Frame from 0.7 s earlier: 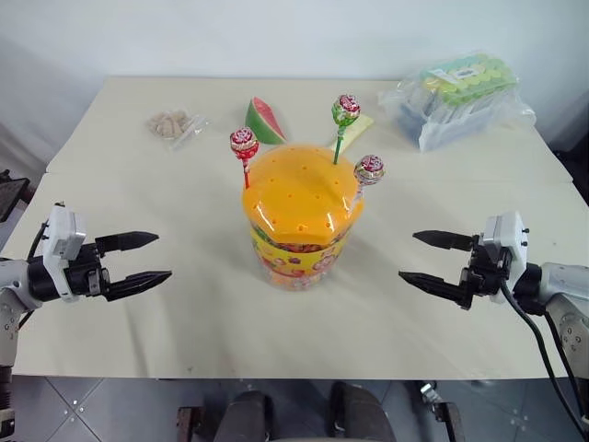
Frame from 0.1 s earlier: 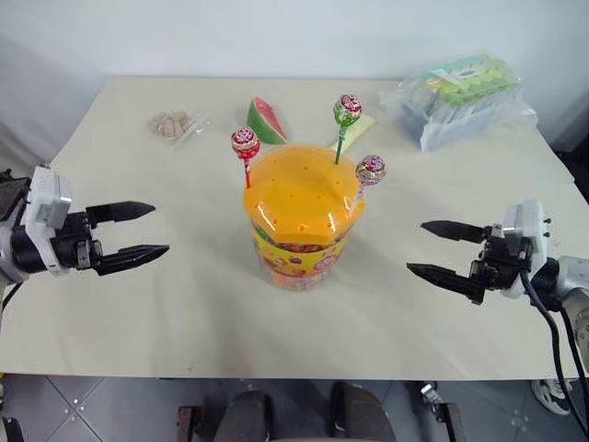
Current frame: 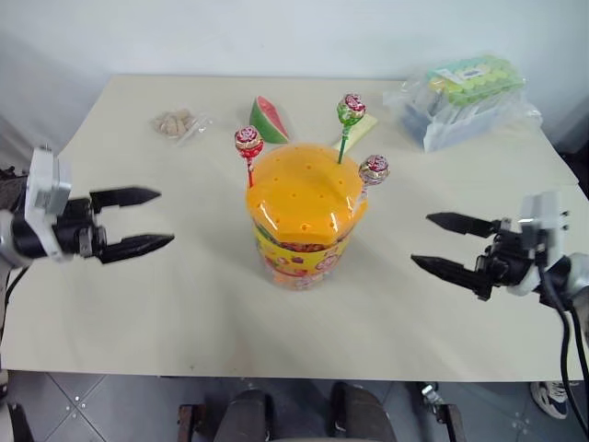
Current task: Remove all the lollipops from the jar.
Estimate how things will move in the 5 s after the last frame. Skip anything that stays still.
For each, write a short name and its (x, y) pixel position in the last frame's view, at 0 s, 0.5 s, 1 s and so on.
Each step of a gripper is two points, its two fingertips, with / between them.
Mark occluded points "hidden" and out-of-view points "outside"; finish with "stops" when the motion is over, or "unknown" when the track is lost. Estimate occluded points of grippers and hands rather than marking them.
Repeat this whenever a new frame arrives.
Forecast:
red lollipop: (248, 151) (251, 144) (254, 136) (237, 102) (170, 135) (123, 242) (122, 249) (122, 248) (123, 248) (122, 249) (118, 251)
purple lollipop with white stick: (371, 177) (368, 178) (366, 179) (361, 179) (362, 180) (367, 180) (365, 180) (365, 180) (365, 181) (408, 139) (473, 126)
left gripper: (161, 193)/(175, 237) (205, 171)/(214, 199) (248, 148)/(253, 161) (247, 110)/(250, 116) (176, 140)/(180, 145) (130, 237)/(134, 243) (146, 194)/(162, 209) (176, 149)/(188, 189) (193, 150)/(189, 207) (192, 157)/(185, 216) (191, 167)/(183, 227)
right gripper: (425, 216)/(410, 257) (442, 207)/(420, 252) (458, 197)/(430, 246) (457, 206)/(432, 263) (438, 214)/(425, 277) (425, 211)/(415, 270) (423, 199)/(410, 260) (387, 176)/(369, 235) (345, 173)/(330, 210) (373, 147)/(370, 157) (438, 135)/(434, 142)

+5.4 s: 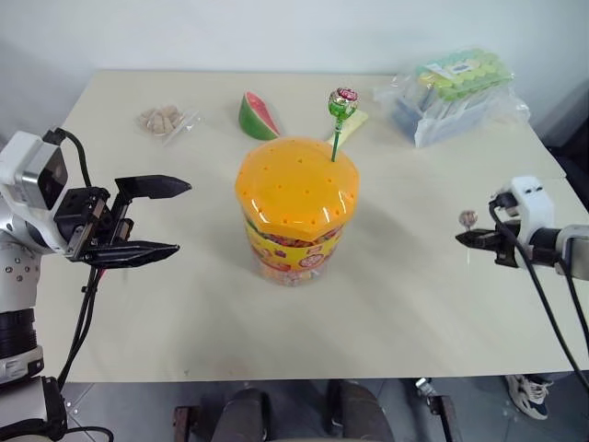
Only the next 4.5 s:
purple lollipop with white stick: (468, 229) (467, 249) (457, 253) (461, 250) (461, 250) (462, 250) (460, 248) (455, 244) (461, 248) (460, 248)
green lollipop: (341, 114) (339, 113) (331, 112) (335, 111) (342, 83) (387, 63) (512, 142) (522, 248) (470, 234) hidden
left gripper: (192, 187)/(179, 247) (192, 192)/(181, 253) (195, 170)/(183, 231) (188, 159)/(179, 217) (185, 163)/(177, 225) (182, 165)/(176, 225) (172, 175)/(175, 222) (149, 185)/(164, 220) (142, 178)/(157, 215) (143, 173)/(160, 210)
right gripper: (457, 235)/(455, 238) (459, 244)/(456, 249) (469, 154)/(439, 184) (343, 129)/(329, 168) (326, 94)/(318, 119) (361, 72)/(358, 79) (496, 147)/(493, 151) (525, 251)/(515, 256) (508, 239)/(472, 254) (406, 209)/(390, 250)

